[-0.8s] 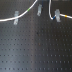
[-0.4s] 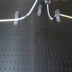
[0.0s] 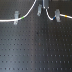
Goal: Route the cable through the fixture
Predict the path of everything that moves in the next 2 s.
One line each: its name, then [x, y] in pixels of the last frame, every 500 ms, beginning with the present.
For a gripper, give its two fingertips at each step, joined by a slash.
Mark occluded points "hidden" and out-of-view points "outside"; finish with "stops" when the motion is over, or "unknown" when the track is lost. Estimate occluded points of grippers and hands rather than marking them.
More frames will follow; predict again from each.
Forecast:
robot gripper: outside outside [35, 2]/[35, 0] [36, 3]/[36, 2] [36, 4]/[36, 3]

